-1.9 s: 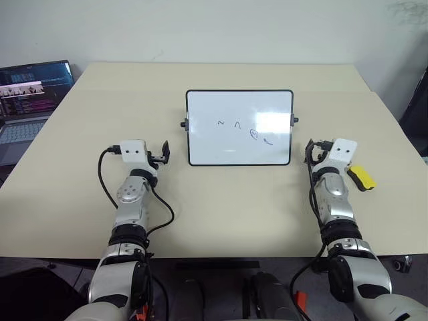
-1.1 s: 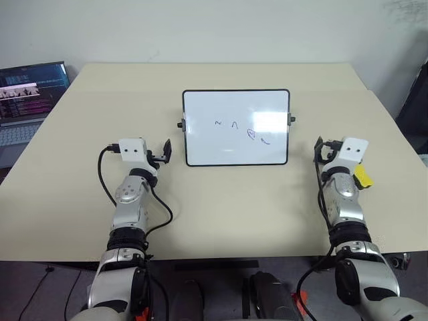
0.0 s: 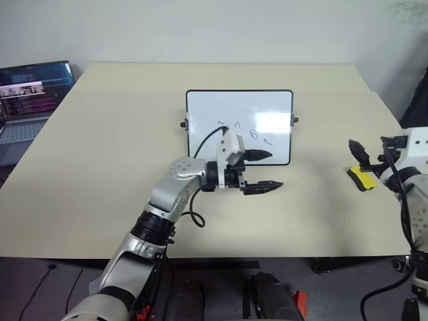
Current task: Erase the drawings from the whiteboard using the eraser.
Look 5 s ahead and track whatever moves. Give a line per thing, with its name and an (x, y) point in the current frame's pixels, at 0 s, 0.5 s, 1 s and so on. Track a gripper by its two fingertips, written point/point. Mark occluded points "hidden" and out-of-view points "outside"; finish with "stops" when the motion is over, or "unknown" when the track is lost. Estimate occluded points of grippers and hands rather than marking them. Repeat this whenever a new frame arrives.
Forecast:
left gripper: (283, 184)/(272, 155) (307, 197)/(295, 169) (305, 198)/(293, 170) stops
right gripper: (349, 140)/(381, 137) (356, 169)/(383, 165) (351, 171)/(377, 169) (347, 173)/(371, 171) (345, 176)/(368, 173) (349, 170)/(373, 166) (350, 172)/(375, 168) (348, 176)/(373, 172) (348, 174)/(372, 171) (348, 174)/(370, 172) (349, 173)/(368, 172)

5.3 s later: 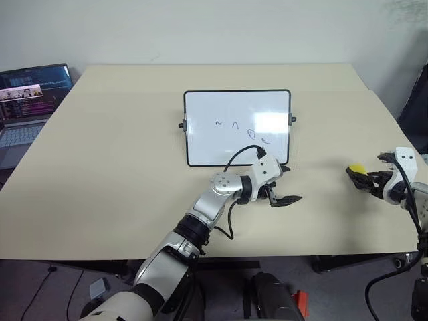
yellow and black eraser: (358, 176) (358, 174) (331, 146) (258, 104) (223, 107) (220, 112) (209, 130) (222, 122) (227, 118) (216, 133) (232, 136)
left gripper: (302, 197)/(291, 169) (300, 197)/(288, 170) (265, 182)/(251, 157) (211, 155)/(191, 137) (212, 156)/(190, 140) (212, 159)/(191, 144) (210, 160)/(189, 144) (210, 159)/(189, 143) (210, 157)/(189, 141) (211, 157)/(190, 140) (208, 153)/(187, 135)
right gripper: (349, 173)/(367, 173) (350, 172)/(366, 172) (322, 145)/(338, 142) (248, 107)/(262, 96) (216, 112)/(228, 100) (212, 116)/(225, 105) (203, 133)/(214, 122) (215, 126)/(228, 115) (220, 122)/(232, 111) (210, 138)/(221, 127) (224, 141)/(237, 129)

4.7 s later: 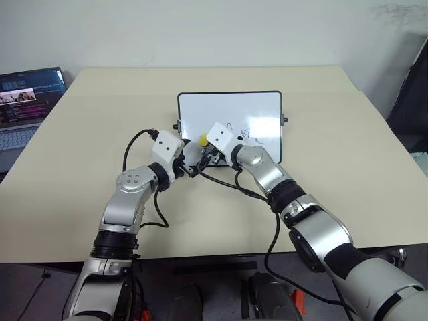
yellow and black eraser: (210, 143) (247, 132) (285, 121) (294, 120) (299, 131) (277, 120) (252, 114) (227, 130) (229, 131) (256, 118) (235, 143)
left gripper: (211, 157)/(191, 140) (205, 151)/(184, 131) (199, 144)/(178, 122) (198, 144)/(177, 120) (198, 144)/(178, 121) (208, 148)/(188, 126) (220, 153)/(201, 131) stops
right gripper: (204, 148)/(215, 136) (238, 137)/(251, 125) (272, 125)/(287, 113) (281, 125)/(296, 113) (287, 136)/(301, 124) (265, 124)/(280, 113) (244, 118)/(258, 107) (220, 135)/(232, 124) (223, 136)/(235, 125) (249, 122)/(261, 111) (230, 148)/(241, 137)

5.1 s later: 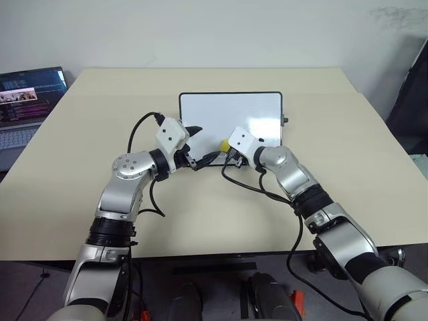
yellow and black eraser: (231, 148) (253, 131) (306, 126) (307, 130) (303, 131) (263, 114) (265, 118) (256, 152) (269, 118) (259, 134) (254, 150)
left gripper: (221, 151)/(203, 128) (217, 153)/(199, 130) (195, 149)/(178, 124) (196, 149)/(179, 124) (199, 151)/(183, 125) (215, 160)/(200, 134) (221, 167)/(207, 142) (219, 167)/(205, 142) (221, 166)/(206, 141) (221, 165)/(207, 139) (219, 163)/(204, 138)
right gripper: (226, 153)/(237, 142) (245, 135)/(258, 124) (293, 132)/(308, 120) (294, 136)/(310, 123) (290, 136)/(306, 124) (255, 119)/(269, 107) (258, 122)/(270, 110) (251, 157)/(261, 144) (262, 122)/(274, 111) (253, 139)/(264, 127) (248, 156)/(259, 143)

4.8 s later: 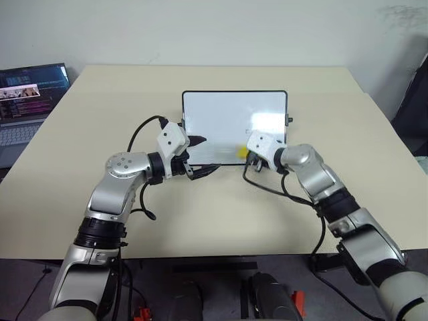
yellow and black eraser: (249, 154) (261, 144) (273, 133) (295, 129) (313, 131) (297, 124) (282, 130) (269, 151) (270, 161) (271, 164) (267, 159)
left gripper: (221, 165)/(207, 139) (215, 161)/(199, 136) (208, 158)/(192, 132) (200, 155)/(183, 129) (196, 154)/(180, 128) (202, 158)/(186, 131) (210, 163)/(196, 137) (207, 163)/(193, 138) stops
right gripper: (244, 160)/(254, 147) (254, 149)/(266, 136) (265, 139)/(278, 126) (285, 135)/(300, 122) (303, 137)/(319, 124) (287, 128)/(303, 116) (275, 135)/(288, 123) (264, 156)/(274, 144) (265, 165)/(275, 153) (267, 168)/(277, 156) (263, 164)/(273, 151)

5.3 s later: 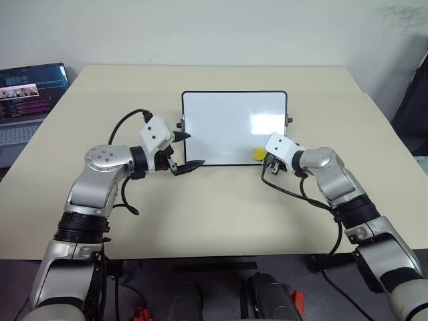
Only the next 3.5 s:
yellow and black eraser: (265, 156) (304, 144) (362, 157) (368, 186) stops
left gripper: (205, 161)/(191, 136) (238, 171)/(226, 144) (292, 193)/(284, 162) (301, 204)/(295, 173) (299, 200)/(292, 170) (259, 177)/(245, 155) (193, 141)/(168, 133) (166, 135)/(138, 133)
right gripper: (261, 161)/(270, 148) (298, 148)/(310, 136) (354, 157)/(371, 150) (360, 183)/(378, 181) (354, 179)/(379, 177) (339, 167)/(368, 165) (319, 148)/(349, 147) (313, 140)/(342, 140)

